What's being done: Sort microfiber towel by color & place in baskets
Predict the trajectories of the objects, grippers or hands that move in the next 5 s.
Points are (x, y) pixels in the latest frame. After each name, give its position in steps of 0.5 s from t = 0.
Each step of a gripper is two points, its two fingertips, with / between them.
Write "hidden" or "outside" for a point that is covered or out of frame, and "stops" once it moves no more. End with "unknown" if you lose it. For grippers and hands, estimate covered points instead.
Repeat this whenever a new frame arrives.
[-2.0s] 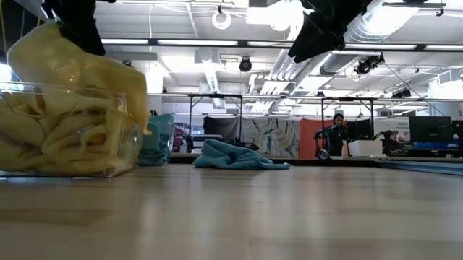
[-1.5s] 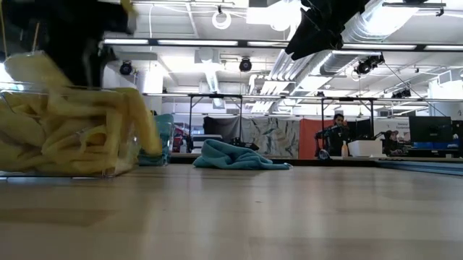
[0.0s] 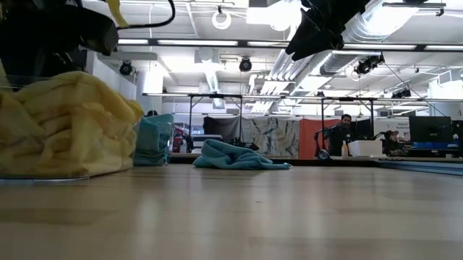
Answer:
yellow microfiber towel: (69, 100) (69, 90) (69, 81) (74, 94) (76, 100) (74, 99) (70, 98) (66, 98) (77, 99) stops
robot's left gripper: (37, 109)/(23, 101) (91, 66)/(84, 62) (79, 54)/(69, 49) (81, 26)/(71, 17) (62, 55)/(52, 48) (53, 93)/(43, 91) (40, 123)/(27, 121) (20, 145)/(5, 144) (43, 115)/(33, 111) (42, 103)/(35, 99) (112, 53)/(111, 47)
robot's right gripper: (287, 53)/(293, 59) (259, 48)/(264, 57) (184, 11)/(191, 24) (92, 45)/(107, 57) (157, 80)/(170, 85) (164, 107)/(178, 110) (181, 128)/(197, 129) (230, 135)/(245, 131) (271, 134)/(280, 125) (282, 134)/(293, 135) (310, 116)/(317, 125)

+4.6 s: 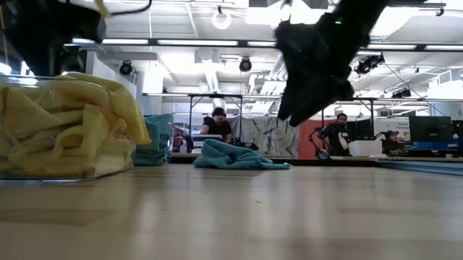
robot's left gripper: (51, 96)/(45, 91) (126, 53)/(126, 47) (121, 83)/(126, 83) (119, 96)/(125, 97) (117, 98)/(118, 98) (114, 66)/(114, 66) (140, 71)/(143, 71) (106, 100)/(121, 102) (106, 108)/(113, 109) (112, 97)/(113, 97) (125, 93)/(129, 92)
robot's right gripper: (281, 123)/(291, 128) (313, 116)/(319, 125) (320, 123)/(322, 128) (332, 133)/(332, 136) stops

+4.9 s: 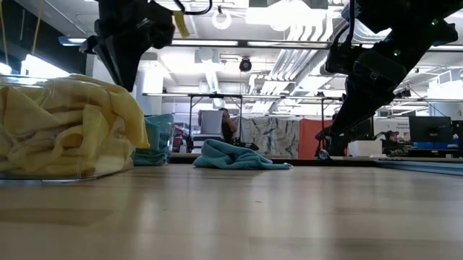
yellow microfiber towel: (80, 101) (80, 101) (74, 91) (68, 82) (65, 72) (64, 61) (63, 77) (62, 93) (58, 105) (58, 105) (61, 99)
robot's left gripper: (125, 92)/(127, 92) (142, 72)/(145, 68) (109, 76)/(104, 73) (84, 85)/(83, 85) (82, 42)/(82, 42) (71, 21)/(71, 21) (24, 65)/(24, 65) (86, 95)/(86, 95) (79, 142)/(79, 142) (84, 144)/(83, 144) (98, 102)/(97, 99)
robot's right gripper: (331, 133)/(331, 136) (329, 132)/(333, 138) (318, 123)/(327, 133) (312, 118)/(322, 129) stops

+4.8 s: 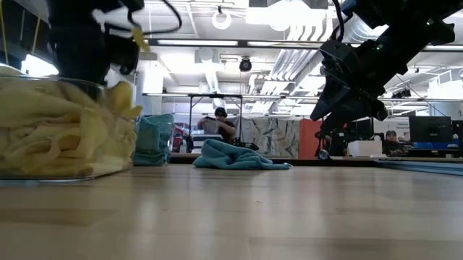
yellow microfiber towel: (61, 102) (61, 94) (61, 95) (61, 100) (68, 97) (72, 95) stops
teal microfiber towel: (234, 157) (234, 157) (234, 157) (234, 157) (234, 157) (234, 157) (234, 157) (238, 159) (241, 128) (242, 76) (203, 48)
robot's left gripper: (94, 126)/(93, 125) (100, 72)/(101, 66) (83, 57)/(83, 49) (43, 117)/(42, 114) (38, 135)/(35, 132) (82, 84)/(79, 80) (73, 84)/(69, 80) (62, 74)/(61, 70) (113, 48)/(115, 45) (176, 15)/(179, 5) (222, 23)/(230, 10)
robot's right gripper: (312, 120)/(321, 129) (312, 120)/(321, 129) (310, 119)/(318, 127) (304, 114)/(309, 121) (277, 89)/(284, 99) (251, 76)/(260, 83) (228, 130)/(237, 131) (236, 167)/(243, 166) (246, 133)/(247, 133) (252, 56)/(252, 56) (220, 14)/(220, 14)

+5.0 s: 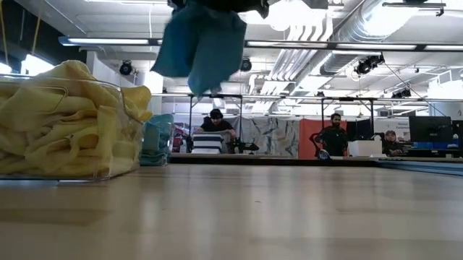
teal microfiber towel: (203, 48) (187, 48) (134, 66) (132, 108) (140, 129) (142, 132) (138, 118) (134, 97) (139, 111) (142, 114) (143, 114)
robot's left gripper: (222, 23)/(230, 10) (205, 33)/(205, 32) (143, 49)/(143, 49) (136, 102)/(136, 102) (137, 143)/(137, 143) (139, 148)/(140, 148) (140, 120)/(142, 118) (138, 89)/(141, 87) (135, 89)/(136, 85) (127, 96)/(131, 93) (137, 68)/(141, 64)
robot's right gripper: (220, 14)/(220, 14) (219, 13)/(222, 19) (243, 42)/(252, 53) (243, 41)/(254, 52) (243, 36)/(256, 47) (243, 35)/(258, 46) (249, 40)/(264, 49) (249, 41)/(265, 49) (249, 40)/(265, 48) (251, 41)/(265, 48) (259, 47)/(271, 52)

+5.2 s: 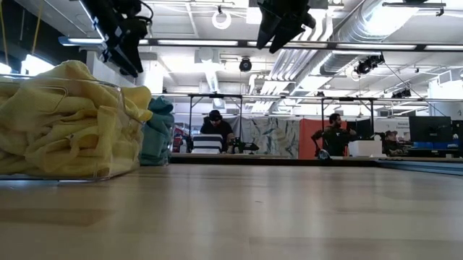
robot's left gripper: (136, 75)/(140, 71) (134, 96)/(139, 93) (124, 136)/(130, 136) (127, 127)/(132, 126) (129, 89)/(135, 86) (155, 48)/(155, 48) (157, 33)/(157, 33) (130, 50)/(130, 50) (103, 25)/(103, 25) (98, 25)/(98, 25) (108, 48)/(108, 48)
robot's right gripper: (259, 48)/(271, 52) (256, 48)/(269, 52) (257, 49)/(270, 53) (257, 49)/(270, 53) (257, 52)/(271, 56) (267, 58)/(277, 59) (273, 61)/(282, 62) (271, 60)/(281, 62) stops

